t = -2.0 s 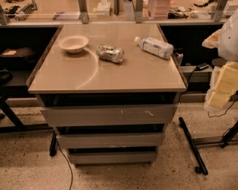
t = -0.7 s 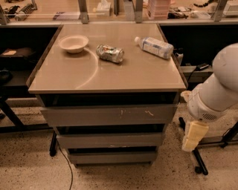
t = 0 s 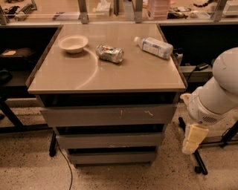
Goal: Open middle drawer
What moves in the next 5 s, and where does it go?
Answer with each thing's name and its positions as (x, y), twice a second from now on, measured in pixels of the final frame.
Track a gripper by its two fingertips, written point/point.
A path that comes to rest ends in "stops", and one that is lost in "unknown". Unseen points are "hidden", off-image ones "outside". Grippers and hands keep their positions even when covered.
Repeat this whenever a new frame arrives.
robot gripper: (180, 96)/(186, 153) (168, 115)/(177, 168) (159, 128)/(172, 177) (157, 131)/(170, 178) (155, 132)/(167, 178) (151, 133)/(158, 175) (149, 131)/(153, 171) (145, 129)/(149, 168) (141, 128)/(145, 165) (139, 126)/(142, 163) (140, 126)/(143, 161)

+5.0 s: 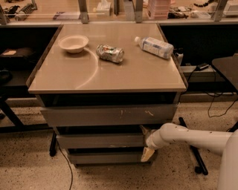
gray wooden drawer: (110, 137) (110, 138) (110, 140) (110, 141) (110, 142) (110, 143) (110, 144) (110, 146) (110, 147) stops
robot gripper: (140, 126)/(143, 161) (139, 130)/(140, 155) (139, 133)/(138, 149) (139, 136)/(139, 150) (139, 138)/(139, 152) (139, 139)/(139, 154) (139, 140)/(140, 157) (143, 145)/(142, 159) (144, 147)/(144, 161) (144, 149)/(143, 162) (144, 148)/(144, 164)

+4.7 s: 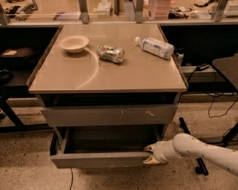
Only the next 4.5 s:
gray wooden drawer: (109, 148) (109, 148) (110, 149) (110, 151) (109, 155) (109, 155) (109, 155) (109, 157) (109, 159) (109, 160)
robot gripper: (144, 149)/(143, 162) (144, 148)/(144, 166) (146, 147)/(146, 171) (148, 150)/(148, 175) (149, 163)/(149, 177) (150, 163)/(150, 176) (150, 163)/(150, 177) (150, 165)/(150, 180) (151, 168)/(151, 183) (151, 170)/(152, 184)

